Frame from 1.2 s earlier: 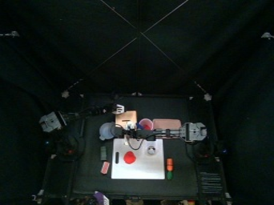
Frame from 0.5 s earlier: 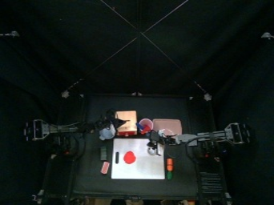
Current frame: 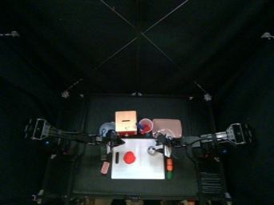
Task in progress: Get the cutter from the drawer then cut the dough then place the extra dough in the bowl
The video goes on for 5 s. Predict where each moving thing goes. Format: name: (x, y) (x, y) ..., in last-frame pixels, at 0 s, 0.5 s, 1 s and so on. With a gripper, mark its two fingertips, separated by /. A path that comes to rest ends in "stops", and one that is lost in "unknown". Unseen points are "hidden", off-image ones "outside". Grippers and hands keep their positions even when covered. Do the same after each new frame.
metal cookie cutter: (151, 150) (151, 150) (142, 150) (130, 153) (130, 156) stops
robot's left gripper: (124, 140)/(124, 145) (124, 140)/(124, 145) (122, 140)/(122, 145) (119, 141)/(119, 146) (119, 141)/(119, 146) (119, 141)/(119, 146) (119, 142)/(119, 147) (118, 145)/(116, 155) (123, 151)/(121, 160) (125, 151)/(123, 160) (126, 151)/(125, 161)
robot's right gripper: (155, 153)/(155, 145) (152, 153)/(152, 148) (142, 152)/(142, 147) (130, 161)/(130, 155) (130, 163)/(130, 157) (130, 163)/(130, 156) (131, 163)/(131, 154) (140, 158)/(140, 150) (135, 162)/(135, 154) (133, 164)/(134, 155) (131, 164)/(132, 155)

